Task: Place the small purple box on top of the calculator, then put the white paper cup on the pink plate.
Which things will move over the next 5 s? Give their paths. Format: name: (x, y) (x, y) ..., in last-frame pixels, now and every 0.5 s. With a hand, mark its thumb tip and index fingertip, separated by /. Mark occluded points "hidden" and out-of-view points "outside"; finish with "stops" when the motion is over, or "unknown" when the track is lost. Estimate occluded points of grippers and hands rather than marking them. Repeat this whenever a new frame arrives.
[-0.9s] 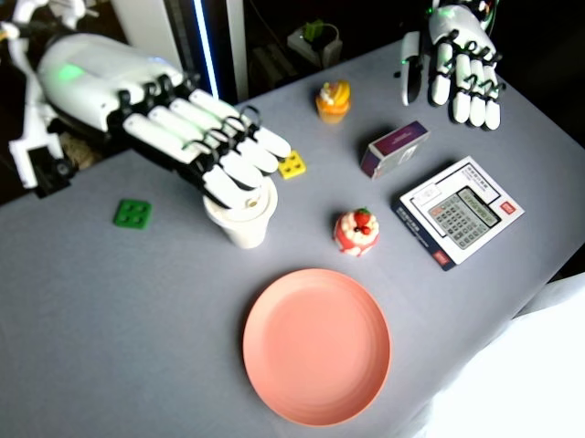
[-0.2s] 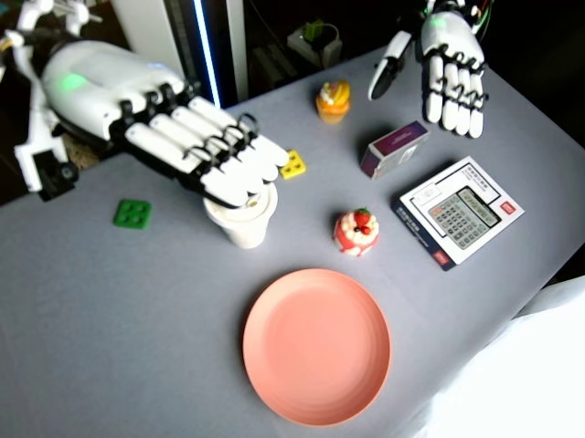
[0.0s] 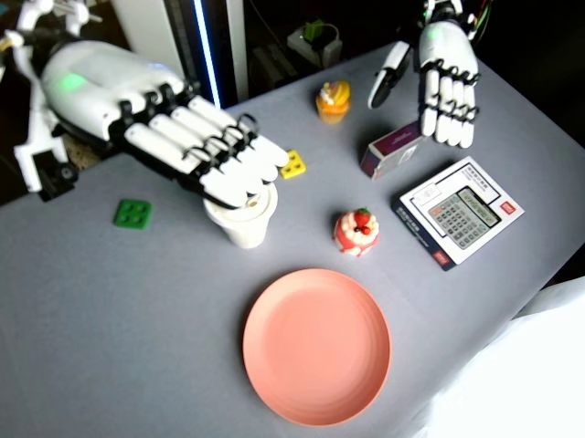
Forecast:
small purple box: (394, 150) (394, 150) (394, 141) (400, 137) (409, 135) (415, 135) (442, 156) (467, 184) (471, 189) (475, 193) (479, 197)
calculator box: (458, 213) (458, 213) (443, 154) (445, 156) (453, 187) (460, 217) stops
left robot hand: (214, 135)/(284, 160) (213, 136)/(283, 161) (214, 137)/(285, 162) (213, 138)/(285, 163) (213, 140)/(284, 164) (213, 141)/(284, 165) (214, 141)/(285, 167) (218, 146)/(286, 173) (221, 149)/(289, 177) (224, 152)/(291, 180) (227, 155)/(293, 183)
right robot hand: (372, 106)/(427, 134) (368, 132)/(409, 175) (381, 133)/(405, 156) (388, 128)/(411, 149) (397, 125)/(417, 146) (403, 123)/(421, 147) (431, 141)/(460, 162) (448, 182)/(486, 197) (443, 159)/(500, 173) (438, 137)/(514, 150) (432, 115)/(527, 126)

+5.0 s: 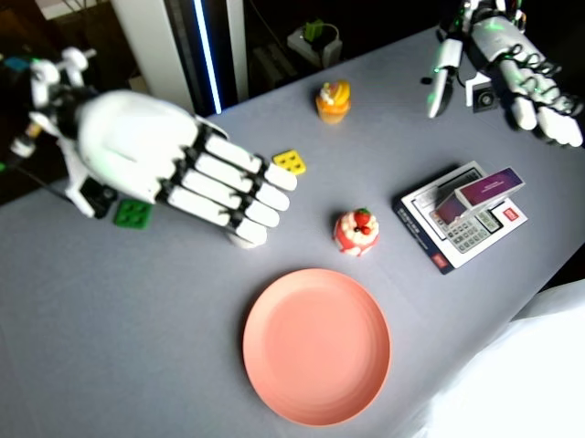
white paper cup: (241, 207) (241, 207) (249, 204) (272, 235) (301, 289) (314, 310) (317, 308) (318, 300) stops
left robot hand: (227, 155)/(293, 183) (240, 177)/(301, 208) (252, 182)/(304, 220) (271, 211)/(323, 262) (297, 260)/(355, 330) (311, 278)/(379, 358) (318, 272)/(393, 356) (324, 252)/(398, 341) (326, 231)/(400, 326) (305, 189)/(375, 275) (210, 93)/(291, 142)
right robot hand: (432, 115)/(527, 126) (423, 112)/(513, 123) (426, 114)/(506, 124) (429, 115)/(505, 123) (427, 112)/(503, 120) (426, 110)/(502, 117) (425, 111)/(500, 115) (424, 112)/(501, 116) (425, 113)/(502, 115) (428, 107)/(508, 103) (430, 85)/(524, 56)

